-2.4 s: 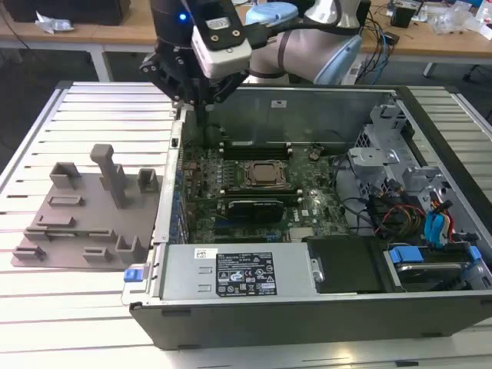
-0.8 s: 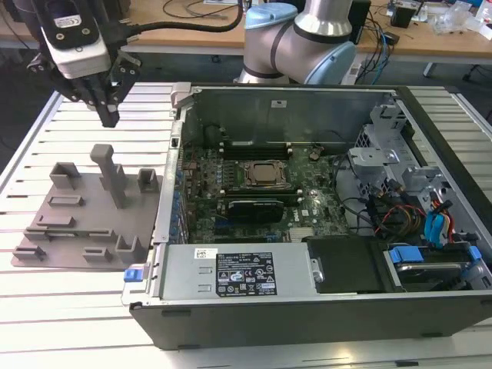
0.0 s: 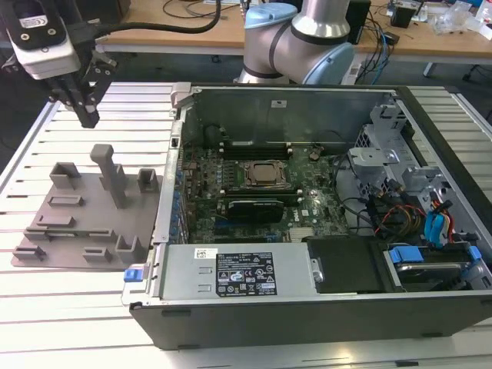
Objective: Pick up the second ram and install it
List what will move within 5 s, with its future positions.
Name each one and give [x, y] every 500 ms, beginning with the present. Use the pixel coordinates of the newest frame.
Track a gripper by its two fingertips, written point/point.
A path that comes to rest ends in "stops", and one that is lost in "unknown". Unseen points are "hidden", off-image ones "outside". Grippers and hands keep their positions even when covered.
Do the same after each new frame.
black two-finger gripper: [85, 128]/[93, 128] [73, 128]/[81, 128] [61, 133]/[68, 133] [50, 141]/[57, 141] [42, 151]/[49, 151] [38, 156]/[45, 156] [35, 160]/[42, 160] stops

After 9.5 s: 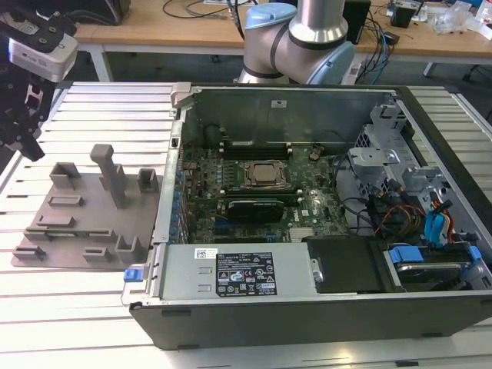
black two-finger gripper: [35, 161]/[42, 156] [34, 161]/[41, 156] [34, 161]/[40, 155] [33, 161]/[40, 155] [33, 161]/[39, 155] [32, 162]/[39, 156] [33, 165]/[41, 157] [33, 168]/[42, 158] [34, 171]/[43, 159] [34, 175]/[45, 161] [37, 179]/[48, 165]

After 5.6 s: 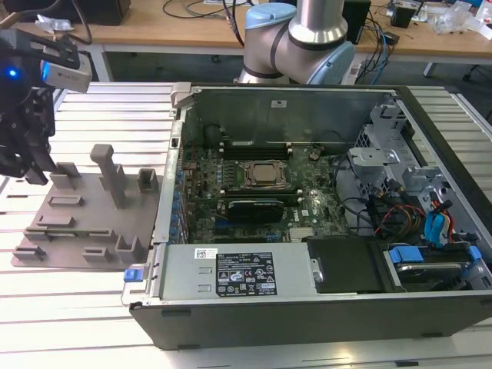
black two-finger gripper: [41, 184]/[52, 171] [43, 187]/[54, 174] [46, 191]/[56, 177] [48, 194]/[58, 181] [51, 198]/[60, 184] [54, 201]/[62, 187] [56, 204]/[65, 191] [58, 207]/[66, 193] [60, 209]/[68, 196] [61, 212]/[70, 199] [63, 215]/[71, 201]

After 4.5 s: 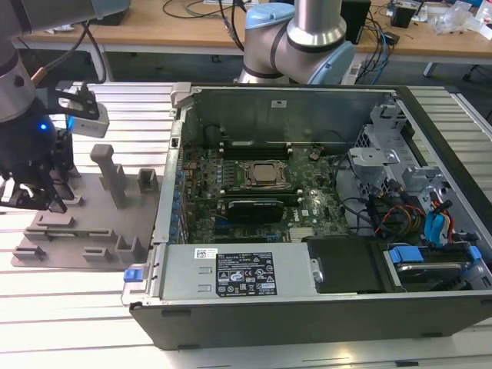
black two-finger gripper: [61, 212]/[70, 199] [63, 215]/[71, 201] [65, 218]/[73, 204] [67, 221]/[74, 207] [69, 225]/[75, 212] [70, 230]/[76, 216] [72, 234]/[77, 221] [72, 237]/[78, 224] [72, 238]/[78, 226] stops

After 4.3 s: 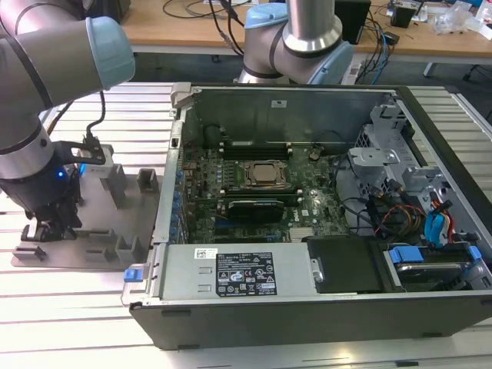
green RAM stick: [69, 232] [69, 232] [69, 232] [69, 232] [69, 232] [69, 232] [69, 232] [67, 230] [63, 223] [59, 217] [56, 211]
black two-finger gripper: [72, 239]/[78, 227] [73, 238]/[77, 228] [73, 237]/[76, 229] [73, 237]/[76, 230] [74, 236]/[75, 231] [74, 235]/[75, 231] [73, 234]/[75, 231] [71, 232]/[73, 228] [67, 226]/[69, 222] [63, 219]/[64, 216] [58, 214]/[60, 210]

